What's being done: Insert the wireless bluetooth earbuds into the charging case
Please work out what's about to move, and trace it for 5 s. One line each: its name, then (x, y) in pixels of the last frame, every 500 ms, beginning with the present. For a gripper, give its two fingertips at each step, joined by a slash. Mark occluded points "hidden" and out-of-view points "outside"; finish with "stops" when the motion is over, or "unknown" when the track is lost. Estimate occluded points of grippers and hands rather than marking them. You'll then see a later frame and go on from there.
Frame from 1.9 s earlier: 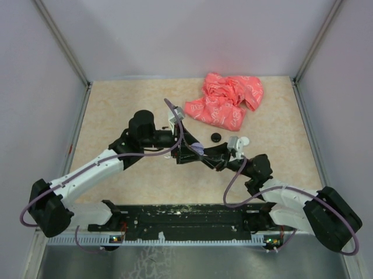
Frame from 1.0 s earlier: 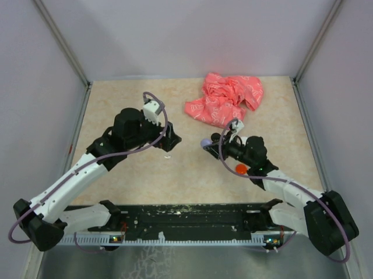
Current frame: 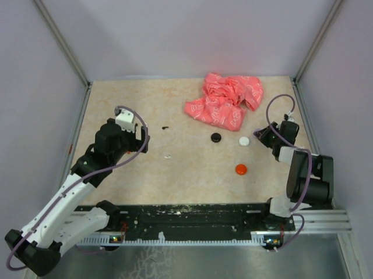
white charging case: (244, 141) (244, 141) (244, 141) (244, 141) (244, 142) (242, 144) (240, 148) (241, 151) hidden hidden (244, 150)
robot's right gripper: (256, 135)/(258, 136) (257, 132)/(260, 135) (260, 133)/(269, 139) (246, 132)/(256, 136) (236, 134)/(246, 136) (229, 139)/(239, 139) (223, 145)/(233, 144) (225, 150)/(236, 149) (231, 156)/(243, 156) (239, 154)/(252, 155) (239, 152)/(251, 152)

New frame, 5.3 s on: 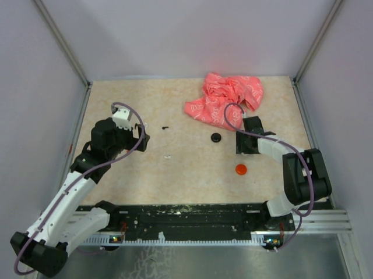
white charging case: (244, 151) (244, 151) hidden hidden hidden (195, 149) (193, 149) (191, 148) (188, 143) (188, 150) (190, 153)
robot's left gripper: (129, 131)/(148, 136) (132, 132)/(151, 137) (143, 137)/(160, 142) (158, 137)/(171, 140) (172, 141)/(183, 142) (183, 146)/(191, 147) (189, 146)/(192, 147) (188, 144)/(190, 145) (185, 138)/(186, 142) (186, 149)/(187, 152) (188, 152)/(188, 155)
robot's right gripper: (239, 152)/(251, 152) (239, 152)/(250, 151) (233, 154)/(242, 153) (212, 148)/(221, 144) (195, 149)/(203, 143) (189, 150)/(196, 143) (186, 150)/(194, 143) (187, 152)/(195, 142) (192, 158)/(196, 146) (188, 158)/(189, 148) (188, 159)/(188, 154)

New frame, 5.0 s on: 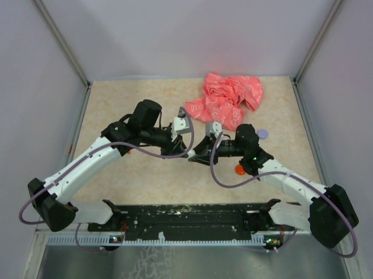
white charging case: (191, 153) (191, 154) (191, 154) (191, 154) (191, 153) (194, 153) (198, 153) (201, 153) (205, 151) stops
robot's left gripper: (188, 152)/(188, 156) (188, 153)/(189, 156) (187, 148)/(189, 158) (184, 141)/(189, 161) (182, 136)/(189, 155) (177, 131)/(185, 148) (174, 126)/(184, 143) (163, 139)/(177, 149) (163, 150)/(177, 156) (165, 153)/(175, 156) (168, 154)/(173, 156)
robot's right gripper: (188, 159)/(188, 154) (187, 160)/(187, 155) (187, 159)/(187, 156) (187, 158)/(187, 155) (187, 158)/(187, 154) (187, 158)/(188, 155) (189, 161)/(190, 157) (200, 159)/(201, 156) (205, 156)/(207, 153) stops

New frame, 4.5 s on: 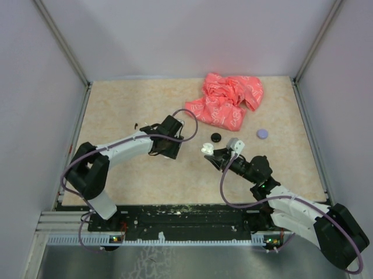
white charging case: (207, 149) (207, 149) (207, 149) (207, 149) (207, 148) (206, 146) (205, 139) stops
white earbud: (167, 156) (167, 156) (167, 156) (167, 156) hidden hidden hidden (197, 136) (199, 137) stops
robot's left gripper: (165, 153)/(175, 156) (168, 154)/(173, 156) (169, 155)/(173, 157) (170, 156)/(172, 157) (175, 146)/(177, 147) (182, 133)/(184, 133) (188, 131)/(189, 131) (193, 133)/(193, 133) (198, 135)/(198, 135) stops
robot's right gripper: (206, 154)/(208, 151) (206, 154)/(208, 151) (205, 154)/(207, 152) (205, 154)/(207, 152) (205, 154)/(207, 151) (204, 150)/(206, 147) (202, 142)/(204, 138) (200, 140)/(202, 137) stops

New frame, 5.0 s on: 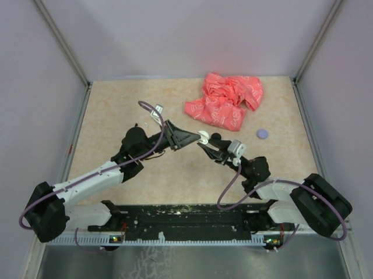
white charging case: (203, 138) (203, 139) (205, 140) (206, 143) (207, 146) (208, 149) stops
white earbud: (202, 138) (202, 139) (203, 140) (204, 143) (205, 146) (206, 149) stops
robot's left gripper: (199, 136)/(200, 135) (195, 135)/(199, 134) (185, 134)/(193, 135) (160, 127)/(174, 126) (143, 129)/(155, 126) (143, 122)/(150, 120) (145, 124)/(149, 123) (150, 137)/(152, 137) (170, 158)/(172, 158) (165, 161)/(172, 162) (156, 162)/(164, 163)
robot's right gripper: (198, 141)/(200, 137) (198, 143)/(200, 139) (201, 143)/(203, 139) (206, 148)/(208, 145) (207, 152)/(209, 149) stops

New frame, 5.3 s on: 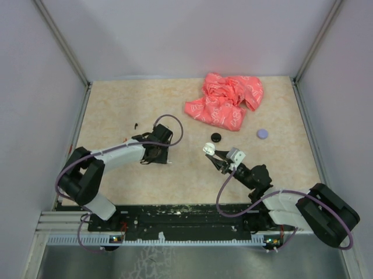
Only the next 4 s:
white earbud: (169, 162) (169, 162) hidden hidden hidden hidden hidden (201, 138) (205, 142)
robot's left gripper: (156, 160)/(164, 161) (162, 158)/(168, 158) (164, 160)/(169, 160) (167, 160)/(169, 160) (167, 159)/(169, 159) (178, 141)/(180, 142) (190, 134)/(192, 136) (200, 138)/(201, 140) (207, 140)/(208, 143)
robot's right gripper: (207, 153)/(209, 150) (207, 153)/(209, 150) (207, 153)/(209, 150) (207, 153)/(209, 150) (206, 154)/(208, 151) (206, 154)/(208, 151) (203, 149)/(206, 146) stops

